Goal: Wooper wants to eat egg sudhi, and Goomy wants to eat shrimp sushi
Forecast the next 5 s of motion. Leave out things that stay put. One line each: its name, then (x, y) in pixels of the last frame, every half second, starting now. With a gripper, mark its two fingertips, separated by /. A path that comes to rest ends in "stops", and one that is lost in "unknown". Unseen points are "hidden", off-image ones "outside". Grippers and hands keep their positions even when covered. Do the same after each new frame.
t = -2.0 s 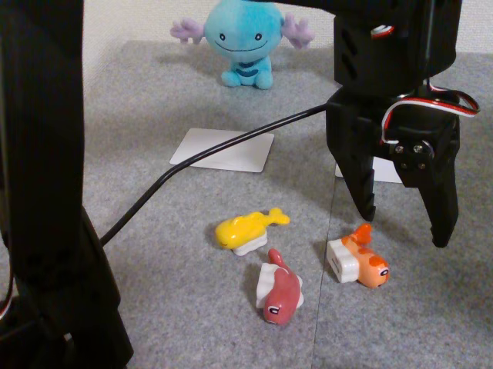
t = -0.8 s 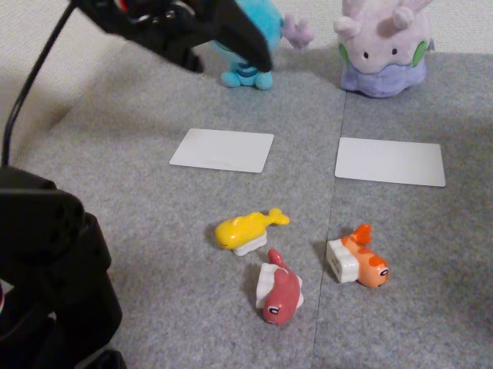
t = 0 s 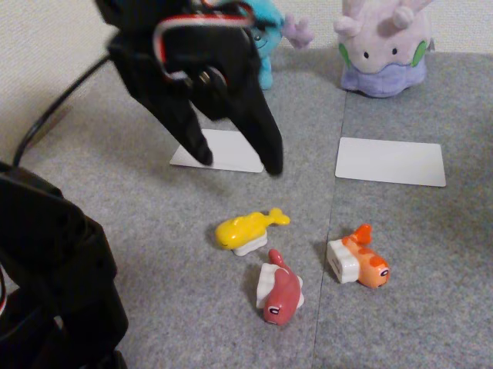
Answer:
yellow egg sushi fish toy: (248, 231) (248, 231) (245, 232) (231, 232) (228, 232) (215, 194) (209, 99) (212, 102) (217, 130) (218, 137) (219, 140)
gripper: (211, 163)/(251, 167) (225, 222)/(261, 230) (233, 243)/(257, 251) (236, 239)/(236, 239) (235, 240)/(235, 240) (231, 201)/(231, 201) (222, 105)/(222, 105) (229, 107)/(229, 107) (226, 130)/(226, 130) (227, 141)/(227, 141) (227, 142)/(262, 143)

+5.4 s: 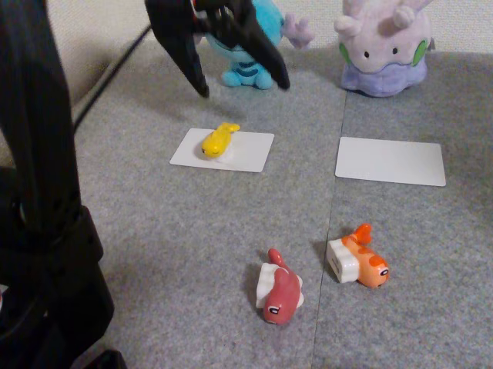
orange shrimp sushi fish toy: (357, 258) (357, 258) (357, 258) (357, 258) (357, 258) (354, 260) (351, 261) (351, 238) (348, 163) (326, 106) (342, 89)
gripper: (211, 96)/(269, 95) (214, 75)/(286, 72) (245, 175)/(323, 162) (288, 247)/(353, 226) (328, 275)/(392, 252) (321, 290)/(356, 278) (323, 292)/(342, 287) (324, 276)/(344, 272) (325, 185)/(346, 182) (304, 125)/(323, 123) (314, 105)/(332, 104)

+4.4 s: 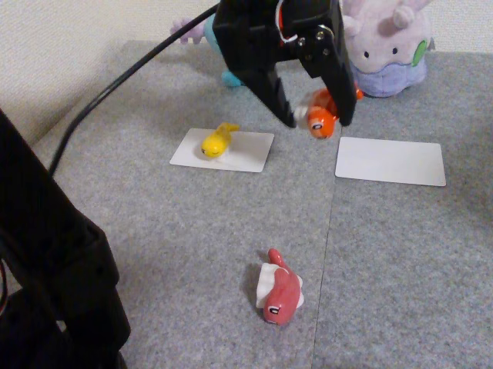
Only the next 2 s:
orange shrimp sushi fish toy: (324, 110) (337, 88) (366, 94) (374, 149) (384, 151)
gripper: (299, 134)/(318, 132) (314, 108)/(332, 107) (344, 107)/(361, 106) (357, 161)/(373, 161) (367, 162)/(383, 161)

